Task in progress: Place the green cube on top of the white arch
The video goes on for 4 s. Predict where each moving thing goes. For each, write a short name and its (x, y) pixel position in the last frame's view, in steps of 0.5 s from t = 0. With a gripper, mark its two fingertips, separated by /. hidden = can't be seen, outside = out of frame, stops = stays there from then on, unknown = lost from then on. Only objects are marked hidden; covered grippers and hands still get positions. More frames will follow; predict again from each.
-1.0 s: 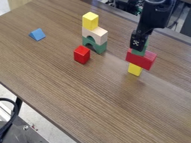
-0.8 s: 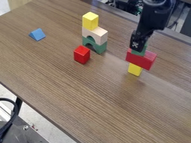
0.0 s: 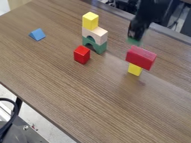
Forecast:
green cube: (135, 38) (125, 20) (113, 23) (106, 25) (105, 21) (103, 23) (102, 23) (101, 24) (101, 26)
black robot gripper: (133, 39)/(140, 32) (121, 21)/(130, 12) (109, 23)/(118, 15) (103, 26)/(112, 17) (101, 23)/(110, 14) (99, 24)/(108, 15) (98, 24)/(107, 16) (97, 25)/(107, 17) (97, 27)/(106, 19)

